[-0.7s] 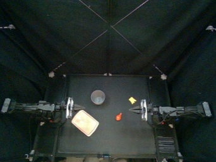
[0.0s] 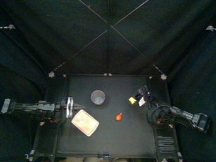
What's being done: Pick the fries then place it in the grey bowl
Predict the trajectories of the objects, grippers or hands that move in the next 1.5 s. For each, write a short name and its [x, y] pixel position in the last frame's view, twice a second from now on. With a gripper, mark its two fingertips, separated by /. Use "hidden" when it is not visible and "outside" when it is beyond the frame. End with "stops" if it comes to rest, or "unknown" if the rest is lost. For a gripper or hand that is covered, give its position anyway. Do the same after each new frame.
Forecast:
right gripper: [136, 101]/[135, 96] [135, 101]/[133, 98] [134, 102]/[132, 98] [134, 102]/[131, 97]

